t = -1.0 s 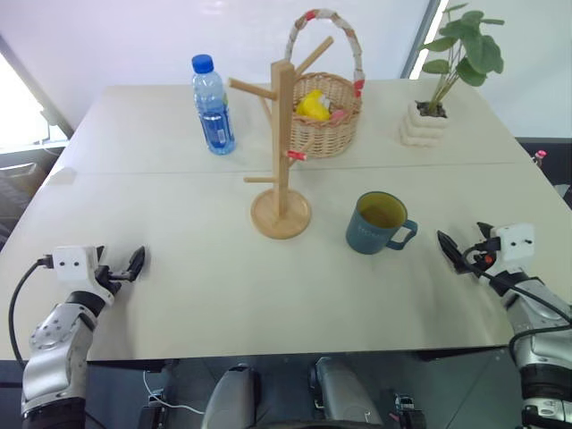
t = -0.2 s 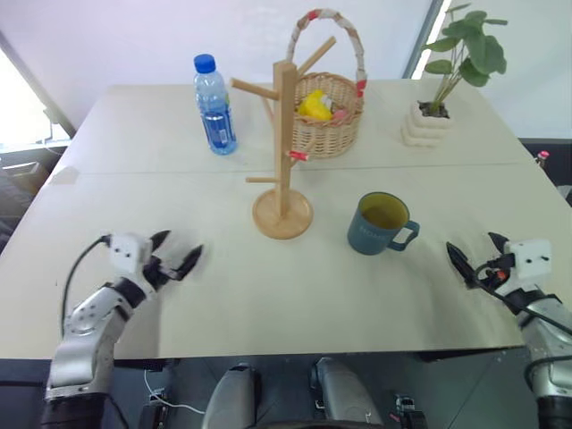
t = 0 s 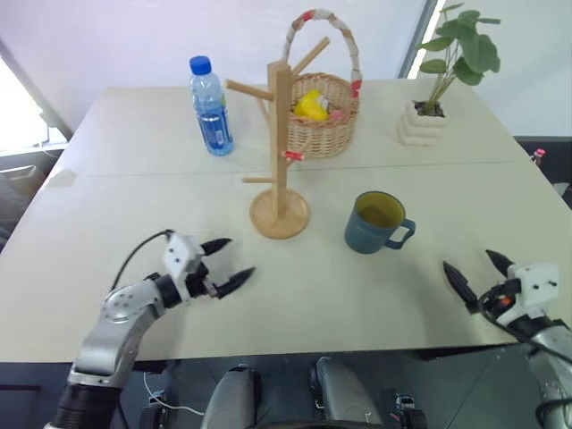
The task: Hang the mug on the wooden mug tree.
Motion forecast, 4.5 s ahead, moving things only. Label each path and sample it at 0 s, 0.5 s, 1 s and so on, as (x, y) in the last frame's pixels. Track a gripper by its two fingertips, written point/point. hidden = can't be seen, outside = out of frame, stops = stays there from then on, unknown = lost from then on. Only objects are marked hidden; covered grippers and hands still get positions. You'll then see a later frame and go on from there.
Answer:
teal mug with yellow interior: (379, 223) (379, 223) (379, 223) (371, 224) (339, 226) (317, 204) (295, 191) (290, 189) stops
left gripper: (232, 240)/(256, 267) (303, 246)/(316, 290) (305, 245)/(320, 289) (299, 241)/(314, 284) (269, 227)/(287, 265) (247, 214)/(268, 248) (239, 202)/(261, 236) (226, 196)/(250, 225) (207, 191)/(234, 215) (188, 186)/(217, 205)
right gripper: (443, 261)/(486, 250) (399, 248)/(441, 237) (397, 239)/(432, 232) (389, 229)/(402, 219) (357, 203)/(363, 194) (334, 173)/(338, 165) (310, 161)/(314, 153) (322, 166)/(329, 156) (350, 178)/(364, 162) (378, 189)/(399, 168)

